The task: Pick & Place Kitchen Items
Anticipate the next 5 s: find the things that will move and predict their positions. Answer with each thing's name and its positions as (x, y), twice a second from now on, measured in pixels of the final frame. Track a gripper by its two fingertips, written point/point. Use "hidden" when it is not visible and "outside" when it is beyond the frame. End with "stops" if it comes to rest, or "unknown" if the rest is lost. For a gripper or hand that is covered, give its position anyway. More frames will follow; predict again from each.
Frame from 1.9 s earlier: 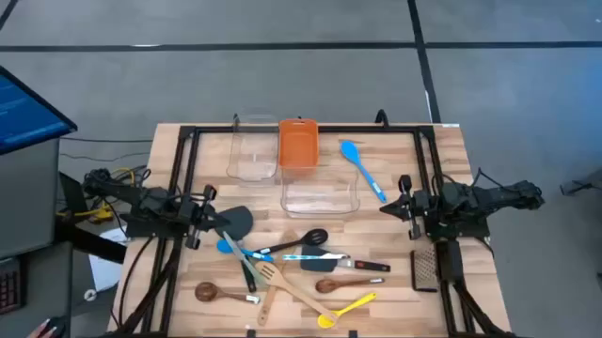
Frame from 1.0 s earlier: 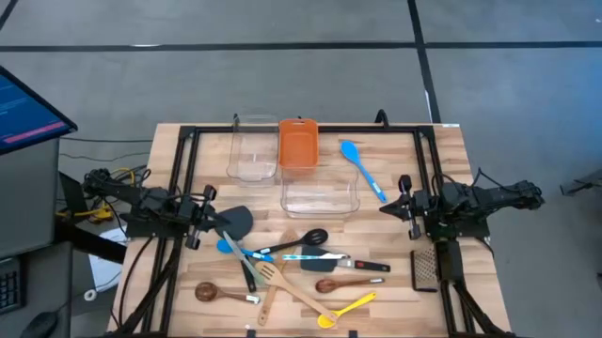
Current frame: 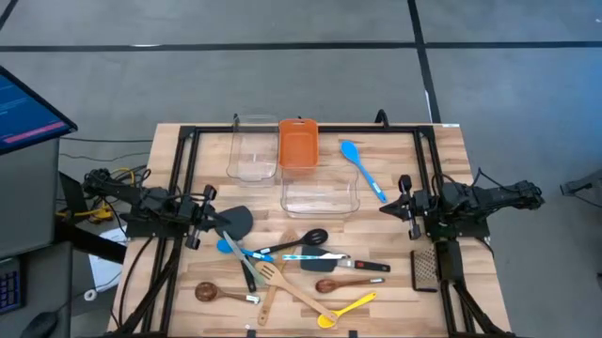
robot's left gripper: (231, 224)/(230, 224) (230, 223)/(230, 223) (230, 223)/(230, 223) (230, 223)/(230, 223) (230, 222)/(230, 223) (229, 222)/(229, 222) (229, 222)/(229, 222) (229, 222)/(229, 222) (229, 222)/(229, 222) (229, 222)/(228, 222) (221, 214)/(221, 214)

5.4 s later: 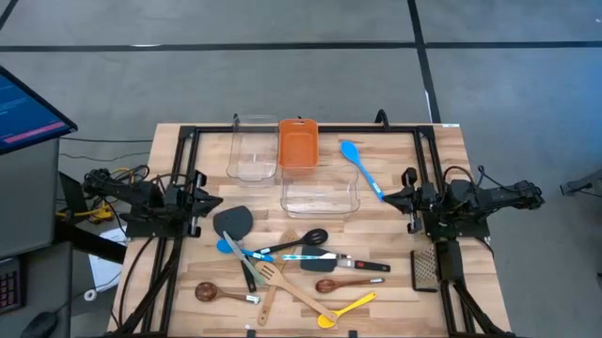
robot's left gripper: (223, 200)/(223, 201) (220, 194)/(220, 194) (219, 182)/(219, 182) (227, 162)/(227, 162) (231, 147)/(231, 147) stops
robot's right gripper: (382, 197)/(382, 197) (386, 190)/(386, 190) (393, 176)/(393, 176) (386, 162)/(386, 162) (378, 148)/(378, 148) (374, 142)/(374, 142) (372, 135)/(372, 135) (369, 131)/(369, 131) (367, 144)/(367, 144) (369, 156)/(372, 154) (366, 159)/(373, 153)

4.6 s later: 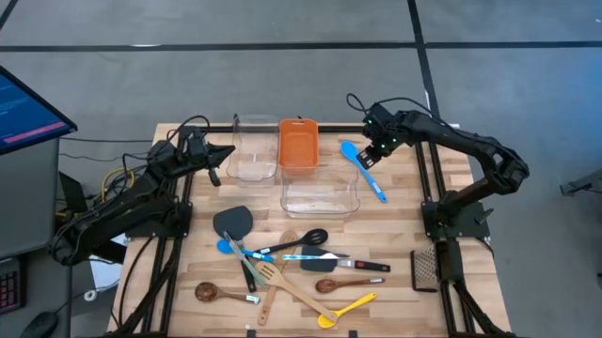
robot's right gripper: (368, 157)/(372, 154) (366, 160)/(374, 153) (376, 172)/(385, 164) (374, 180)/(380, 173) (384, 194)/(390, 186) (374, 193)/(380, 185) (368, 189)/(375, 181) (369, 187)/(377, 180) (371, 191)/(378, 185) stops

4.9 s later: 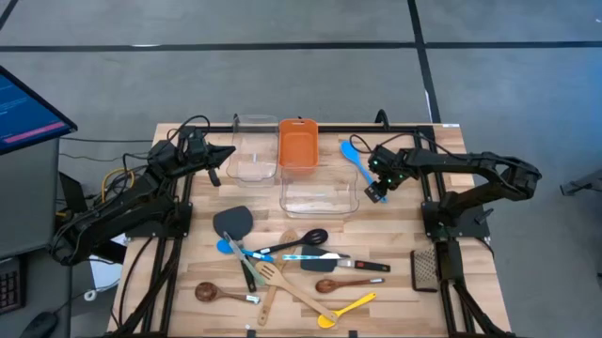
blue plastic spoon: (362, 169) (362, 169) (362, 169) (362, 168) (362, 168) (367, 157) (372, 139) (367, 122) (346, 119) (327, 123) (322, 120)
robot's left gripper: (236, 148)/(236, 148) (236, 148)/(236, 148) (236, 148)/(236, 148) (236, 148)/(236, 148) (236, 148)/(236, 148) (236, 148)/(236, 148) (236, 148)/(236, 148) (236, 148)/(236, 148) (235, 146)/(236, 146) (241, 139)/(242, 139) (265, 129)/(268, 136)
robot's right gripper: (374, 191)/(380, 186) (374, 191)/(381, 185) (375, 193)/(381, 188) (377, 191)/(379, 188) (376, 190)/(379, 188) (379, 182)/(382, 179) (384, 166)/(388, 164) (375, 148)/(378, 146) (354, 149)/(358, 146) (335, 142)/(338, 138) (333, 142)/(336, 138)

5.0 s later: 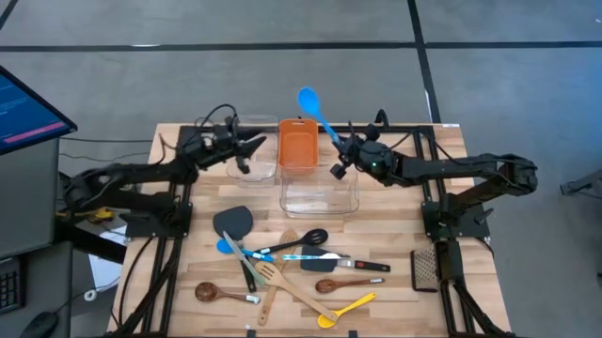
blue plastic spoon: (322, 120) (321, 121) (321, 122) (319, 130) (319, 130) (320, 132) (306, 130) (280, 125) (261, 126) (258, 128) (246, 131)
robot's left gripper: (265, 129)/(268, 136) (290, 124)/(293, 134) (305, 121)/(308, 131) (314, 118)/(316, 129) (314, 120)/(316, 126) (315, 125)/(316, 126) (307, 119)/(308, 120) (282, 123)/(282, 124) (262, 124)/(262, 124) (261, 126)/(262, 126) (250, 126)/(250, 127)
robot's right gripper: (333, 142)/(336, 138) (335, 138)/(338, 134) (333, 140)/(336, 136) (332, 144)/(335, 140) (332, 144)/(335, 140) (333, 143)/(334, 143) (345, 141)/(348, 137) (364, 153)/(368, 147) (360, 168)/(360, 168) (364, 165)/(364, 165) (363, 173)/(363, 173)

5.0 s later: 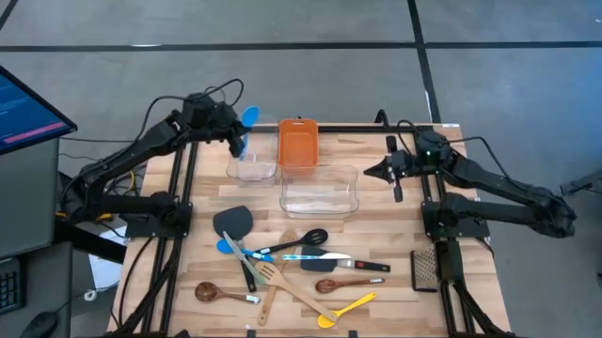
blue plastic spoon: (246, 131) (252, 130) (255, 131) (254, 138) (255, 146) (254, 146) (252, 144) stops
robot's left gripper: (250, 126)/(250, 127) (251, 127)/(252, 127) (260, 126)/(260, 126) (260, 132)/(260, 132) (261, 140)/(261, 141) (259, 138)/(260, 139) (259, 136)/(260, 137) (253, 131)/(258, 135) (254, 125)/(260, 130) (251, 114)/(257, 121) (252, 119)/(254, 123)

